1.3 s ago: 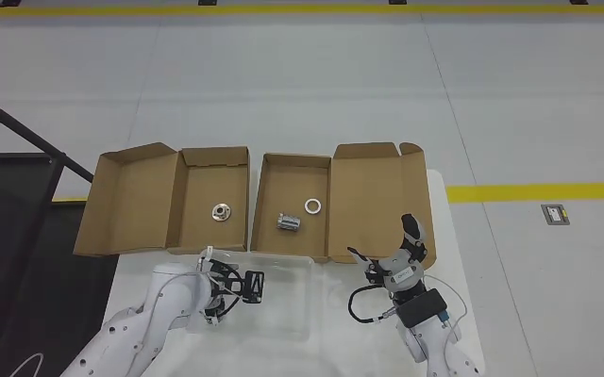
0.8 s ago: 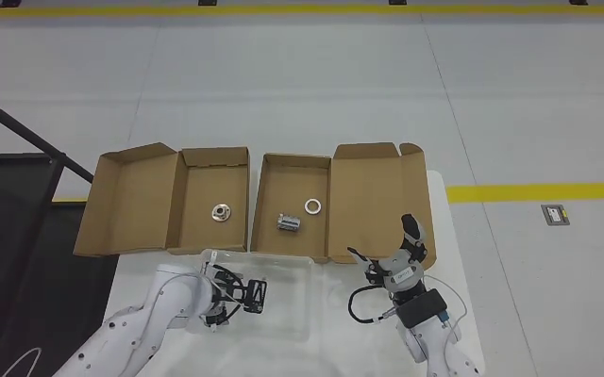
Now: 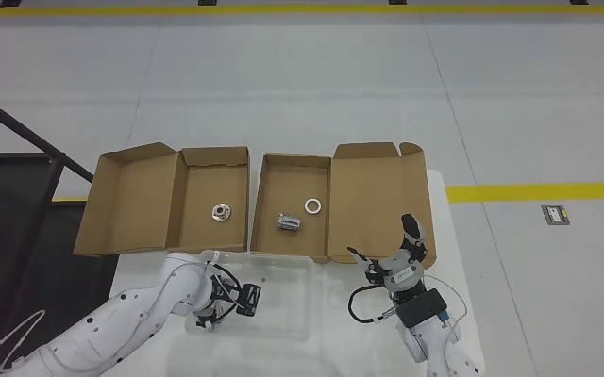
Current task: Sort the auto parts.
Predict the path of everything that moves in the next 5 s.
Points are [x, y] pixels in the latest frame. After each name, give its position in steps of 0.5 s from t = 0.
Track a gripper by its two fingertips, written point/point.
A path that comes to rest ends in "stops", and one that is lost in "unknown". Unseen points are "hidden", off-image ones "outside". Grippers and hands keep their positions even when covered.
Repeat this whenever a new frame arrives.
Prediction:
small metal flanged part: [214, 323] [214, 323] [217, 320] [219, 316] [220, 314] hidden hidden hidden [221, 319] hidden [204, 227]
robot's left gripper: [228, 281]/[208, 337] [228, 283]/[213, 336] [227, 286]/[215, 333] [225, 298]/[221, 317] [231, 303]/[231, 304] [227, 296]/[217, 323] [226, 299]/[214, 327] [226, 296]/[216, 323] [228, 308]/[227, 309] [249, 275]/[249, 277] [209, 221]/[210, 223]

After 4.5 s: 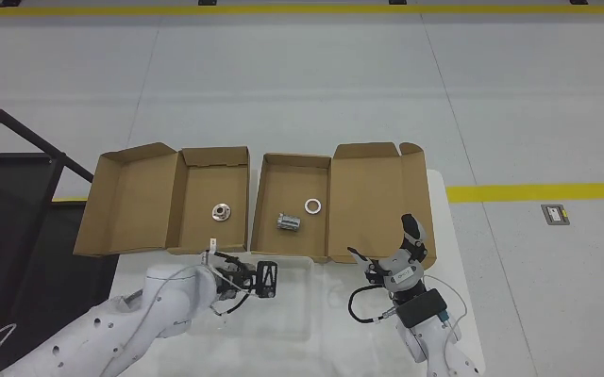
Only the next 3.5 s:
small metal flanged part: hidden [204, 227] [199, 208] [195, 195] [195, 197] [205, 199] [208, 194] [208, 193]
robot's left gripper: [249, 275]/[249, 277] [209, 221]/[210, 223] [208, 220]/[209, 222] [192, 180]/[194, 181] [196, 195]/[197, 196] [195, 187]/[216, 204] [196, 168]/[224, 202] [201, 164]/[221, 209]

